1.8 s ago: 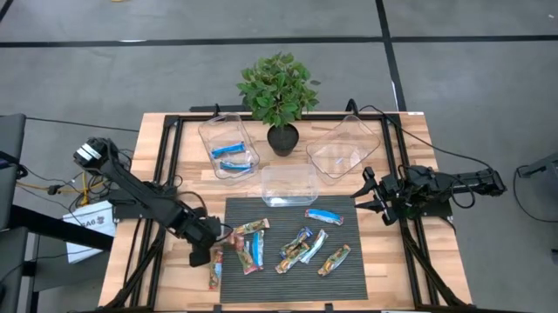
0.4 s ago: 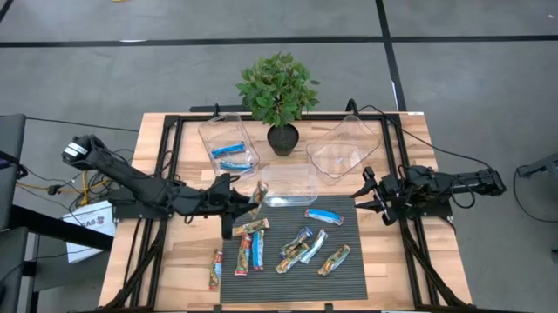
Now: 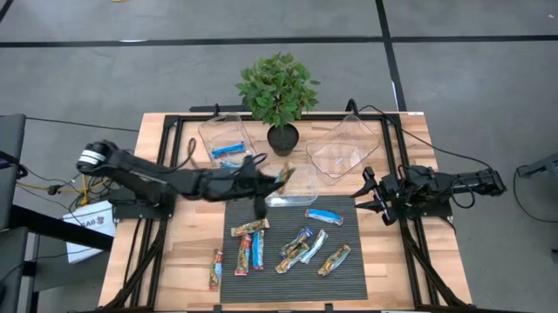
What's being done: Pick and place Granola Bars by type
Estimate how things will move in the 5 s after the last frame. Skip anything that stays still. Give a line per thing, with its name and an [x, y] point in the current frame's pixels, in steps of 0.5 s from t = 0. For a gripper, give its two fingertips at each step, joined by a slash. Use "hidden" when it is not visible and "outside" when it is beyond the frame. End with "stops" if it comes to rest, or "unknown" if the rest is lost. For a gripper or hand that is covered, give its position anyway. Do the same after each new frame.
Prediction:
tan and blue granola bar: [283, 179] [326, 150] [334, 144] [330, 149] [325, 154] [325, 156] stops
robot's left gripper: [284, 179]/[285, 181] [323, 154]/[324, 156] [329, 147]/[330, 149] [323, 146]/[322, 149] [323, 147]/[322, 149] [324, 148]/[323, 150] [325, 148]/[325, 151] [327, 151]/[326, 154] [327, 143]/[325, 154] stops

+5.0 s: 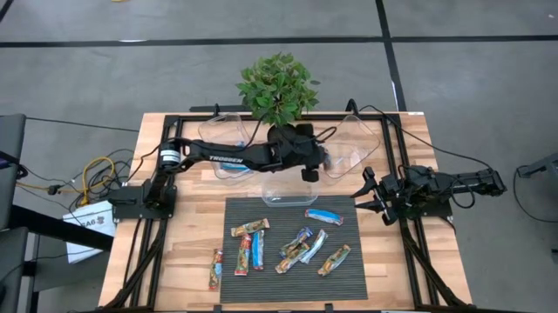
robot's left gripper: [324, 142]/[325, 152] [324, 143]/[325, 153] [326, 149]/[327, 160] [314, 159]/[316, 170] [295, 179]/[296, 191] [272, 206]/[275, 219] [253, 222]/[258, 233] [225, 230]/[232, 240] [200, 237]/[209, 246] [191, 250]/[201, 257] [198, 268]/[208, 273]

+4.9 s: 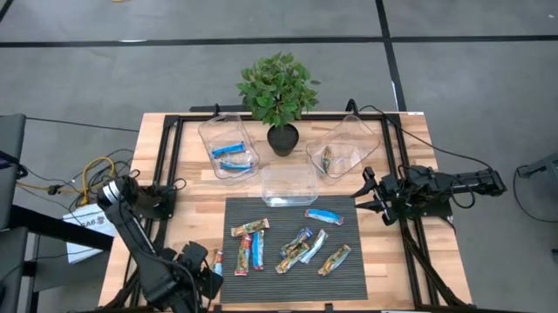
red granola bar: [215, 270] hidden hidden hidden hidden hidden [231, 251] [246, 226] [260, 202] [268, 186] [269, 185]
robot's left gripper: [194, 264]/[204, 270] [205, 264]/[216, 268] [213, 273]/[224, 275] [208, 270]/[219, 272] [212, 271]/[222, 273] [219, 267]/[221, 268] [235, 252]/[236, 253] [255, 223]/[256, 223] [264, 204]/[265, 204] [272, 178]/[273, 178] [269, 171]/[270, 171]

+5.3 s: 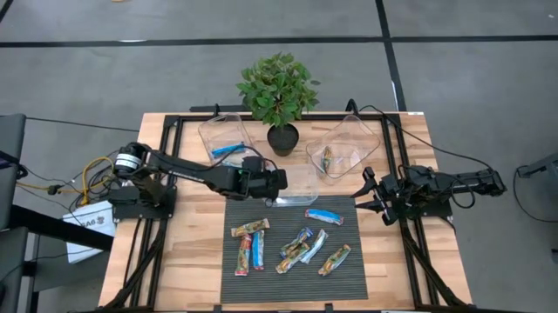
robot's left gripper: [271, 174]/[271, 174] [272, 177]/[273, 177] [272, 181]/[275, 181] [271, 181]/[276, 181] [282, 191]/[287, 193] [286, 216]/[291, 219] [259, 233]/[264, 236] [231, 249]/[236, 253] [237, 248]/[247, 255] stops

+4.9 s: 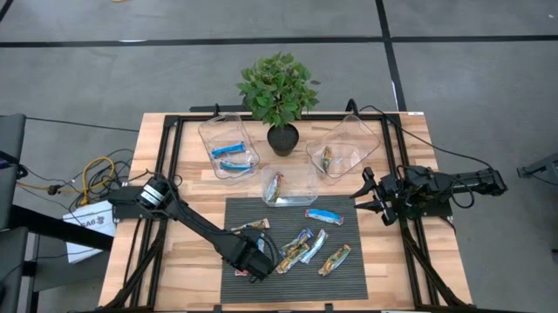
red granola bar: [243, 256] [244, 256] [245, 255] [255, 248] [264, 242] [271, 234] [276, 212] [280, 184] [281, 176] hidden hidden
robot's left gripper: [239, 249]/[249, 257] [242, 251]/[247, 254] [245, 252]/[245, 252] [248, 255]/[248, 255] [261, 247]/[261, 247] [273, 229]/[273, 229] [278, 211]/[278, 211] [280, 169]/[280, 169] [280, 170]/[280, 170] [282, 180]/[282, 180] [283, 182]/[285, 183]

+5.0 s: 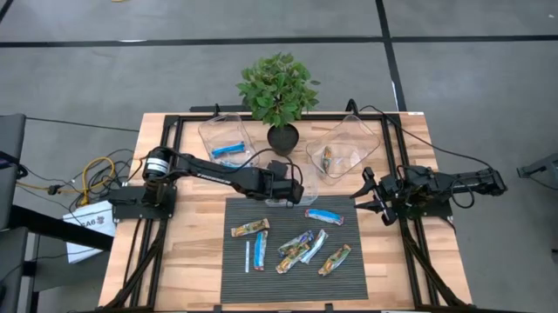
robot's left gripper: [283, 182]/[286, 183] [283, 181]/[289, 184] [297, 191]/[302, 196] [294, 218]/[296, 224] [274, 242]/[278, 247] [257, 250]/[262, 253] [254, 243]/[261, 247] [253, 242]/[265, 248] [255, 243]/[267, 249] [255, 242]/[265, 248] [258, 244]/[261, 245]

